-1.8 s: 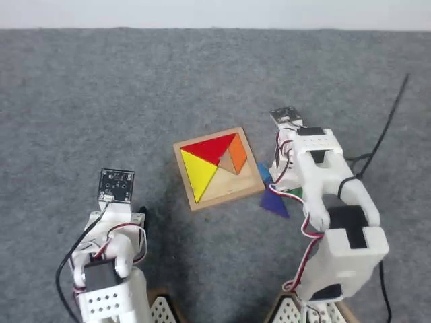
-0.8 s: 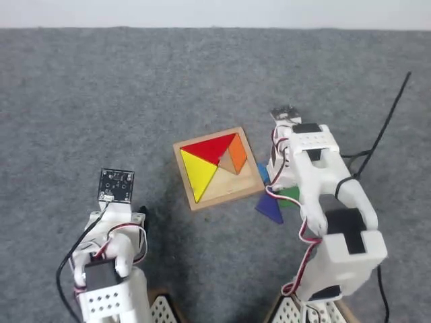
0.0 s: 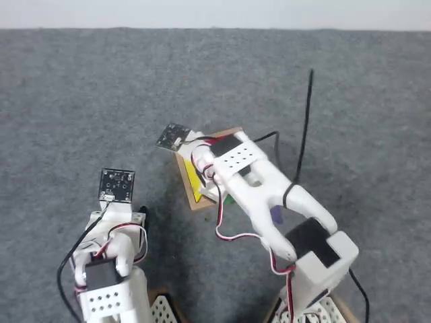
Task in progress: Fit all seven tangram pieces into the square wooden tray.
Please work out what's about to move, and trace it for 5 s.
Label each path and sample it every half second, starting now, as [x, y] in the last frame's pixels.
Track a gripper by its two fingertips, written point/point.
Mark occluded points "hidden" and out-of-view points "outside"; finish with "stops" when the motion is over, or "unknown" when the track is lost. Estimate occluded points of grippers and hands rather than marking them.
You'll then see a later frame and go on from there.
green square piece: [228, 192] [225, 186] [223, 180] stops
purple triangle piece: [270, 208] [270, 208] [270, 208] hidden [270, 208] hidden hidden [270, 207] [276, 209] [275, 214] [275, 220]
right gripper: [222, 201]/[236, 182] [220, 195]/[232, 176] [218, 189]/[230, 168] [221, 182]/[234, 161] [246, 196]/[260, 178] [260, 211]/[276, 200] [258, 211]/[277, 205] [256, 204]/[277, 203] [263, 204]/[284, 205] [265, 205]/[286, 204] [265, 213]/[284, 207]

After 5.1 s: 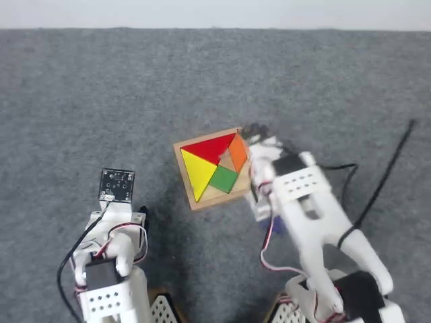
purple triangle piece: [275, 221] [271, 219] [270, 217] hidden [308, 187] [302, 183] [298, 180] [298, 176] hidden hidden [251, 180]
right gripper: [265, 215]/[284, 208] [259, 222]/[280, 214] [261, 219]/[280, 212] [287, 194]/[308, 193] [296, 184]/[317, 188] [284, 180]/[309, 179] [283, 176]/[308, 176] [286, 171]/[308, 170] [272, 174]/[286, 161] [257, 177]/[253, 158] [257, 182]/[241, 169]

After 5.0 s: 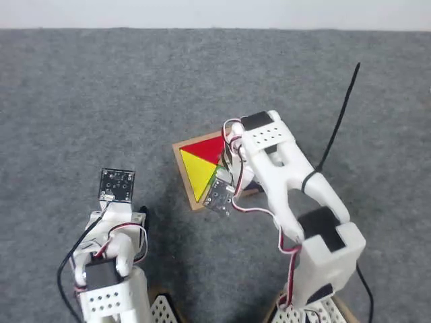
small blue triangle piece: hidden hidden [268, 167] [268, 167] [268, 167] hidden [277, 161] [279, 161] [279, 164] [282, 161] [283, 157]
right gripper: [257, 182]/[241, 169] [257, 175]/[237, 163] [257, 163]/[263, 143] [259, 168]/[268, 150] [264, 172]/[276, 157] [274, 172]/[285, 158] [279, 166]/[290, 151] [273, 159]/[292, 157] [271, 166]/[290, 164] [275, 166]/[292, 163] [277, 163]/[294, 159]

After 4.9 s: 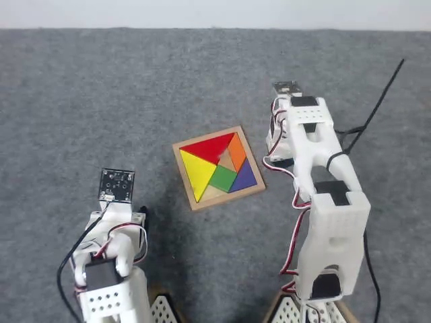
small blue triangle piece: [283, 159] [284, 151] [283, 152] [285, 151] [285, 151] [283, 153] [283, 158] [283, 159] [283, 161] [269, 166] [234, 183]
right gripper: [277, 166]/[294, 161] [277, 155]/[294, 151] [273, 155]/[291, 154] [273, 149]/[292, 147] [274, 149]/[292, 145] [274, 150]/[292, 145] [272, 158]/[291, 153] [273, 160]/[291, 156] [274, 160]/[291, 157] [261, 164]/[275, 159] [228, 182]/[233, 168]

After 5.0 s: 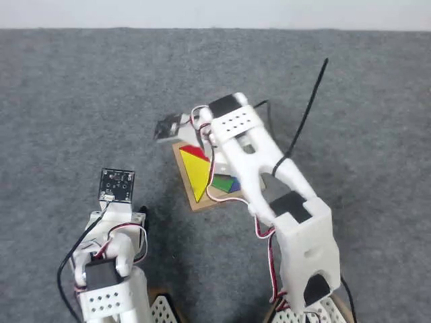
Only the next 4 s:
small blue triangle piece: [234, 183] hidden hidden [210, 193] stops
left gripper: [138, 210]/[144, 207] [118, 215]/[124, 212] [106, 217]/[112, 215] [106, 217]/[112, 215] [106, 217]/[112, 215] [112, 215]/[118, 212] [127, 212]/[133, 209] stops
right gripper: [228, 182]/[233, 168] [220, 188]/[220, 175] [215, 194]/[211, 181] [215, 198]/[209, 184] [215, 188]/[211, 173] [234, 165]/[242, 151] [286, 204]/[298, 197] [322, 233]/[329, 232] [319, 225]/[325, 225]

